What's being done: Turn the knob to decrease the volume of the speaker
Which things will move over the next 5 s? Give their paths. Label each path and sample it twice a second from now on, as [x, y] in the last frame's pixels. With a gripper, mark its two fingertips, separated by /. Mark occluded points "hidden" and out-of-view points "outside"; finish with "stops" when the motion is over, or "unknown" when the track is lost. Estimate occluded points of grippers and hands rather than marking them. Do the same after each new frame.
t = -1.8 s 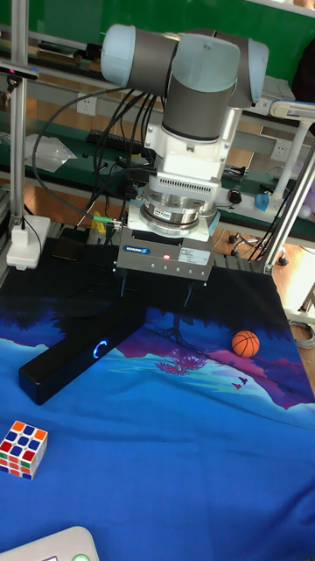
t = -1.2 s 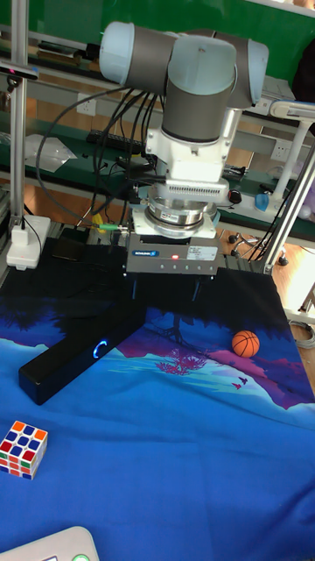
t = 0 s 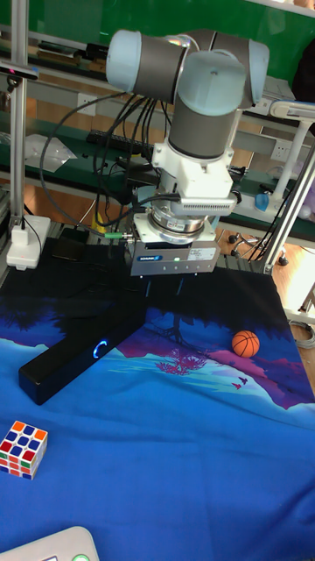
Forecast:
robot gripper: [147, 296]/[178, 295] [150, 302]/[160, 301] [150, 307]/[154, 307] [153, 308]/[157, 308] [156, 308]/[160, 308] [146, 311]/[150, 311] [133, 318]/[137, 318] [120, 328]/[124, 327] [111, 348]/[119, 346] [109, 361]/[126, 355] [115, 363]/[149, 351]

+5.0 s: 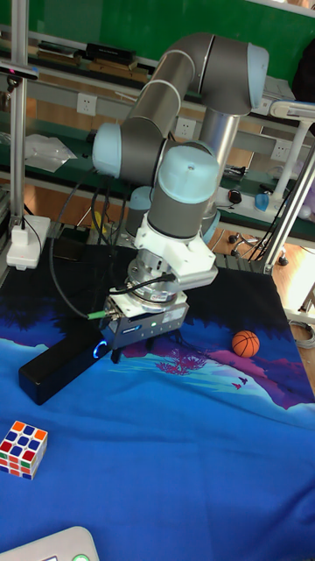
robot gripper: [115, 363]/[149, 351] [118, 356]/[164, 339] [123, 351]/[168, 334] [124, 349]/[164, 332] [121, 350]/[159, 330] [108, 360]/[145, 336] [99, 362]/[134, 339] [98, 354]/[130, 335] [98, 348]/[126, 332] [102, 351]/[125, 337] [101, 351]/[121, 339]

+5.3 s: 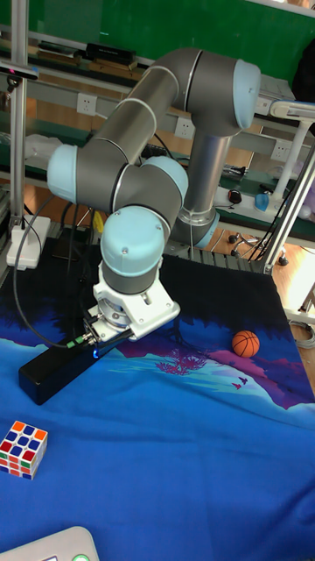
robot gripper: [100, 351]/[119, 339] [101, 352]/[118, 341] [101, 354]/[118, 343] [100, 354]/[116, 343] [99, 352]/[114, 342] [98, 352]/[113, 342] [98, 351]/[112, 342] [97, 351]/[111, 342] [97, 351]/[109, 343] [97, 353]/[109, 345] [98, 354]/[108, 347]

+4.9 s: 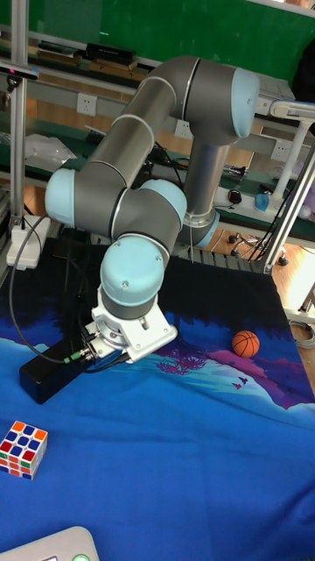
robot gripper: [97, 354]/[108, 347] [98, 354]/[109, 347] [98, 354]/[110, 346] [98, 353]/[110, 346] [98, 350]/[110, 343] [98, 348]/[109, 341] [97, 349]/[109, 342] [96, 350]/[108, 343] [96, 352]/[108, 345] [96, 353]/[107, 347] [96, 356]/[107, 350]

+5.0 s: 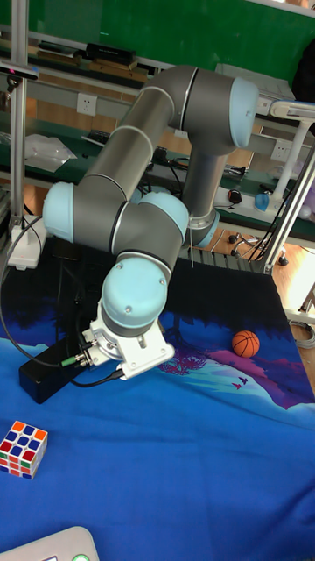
robot gripper: [96, 356]/[107, 350] [95, 358]/[108, 351] [94, 361]/[110, 352] [97, 355]/[115, 350] [99, 350]/[119, 347] [99, 347]/[118, 346] [98, 345]/[116, 344] [98, 346]/[114, 345] [97, 348]/[112, 347] [99, 349]/[113, 348] [99, 350]/[113, 350]

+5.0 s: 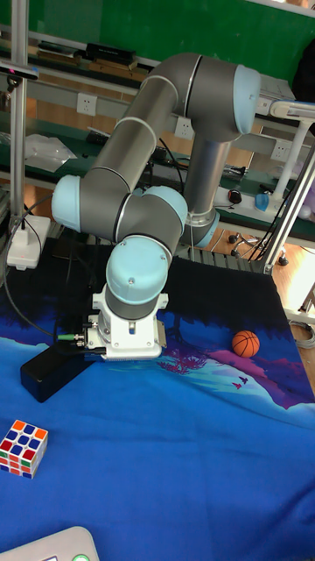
robot gripper: [99, 350]/[113, 350] [101, 348]/[116, 347] [100, 346]/[115, 345] [98, 344]/[114, 344] [97, 342]/[113, 342] [97, 344]/[112, 344] [97, 346]/[112, 346] [97, 348]/[112, 348] [96, 351]/[113, 351] [95, 354]/[114, 354] [94, 356]/[116, 356]

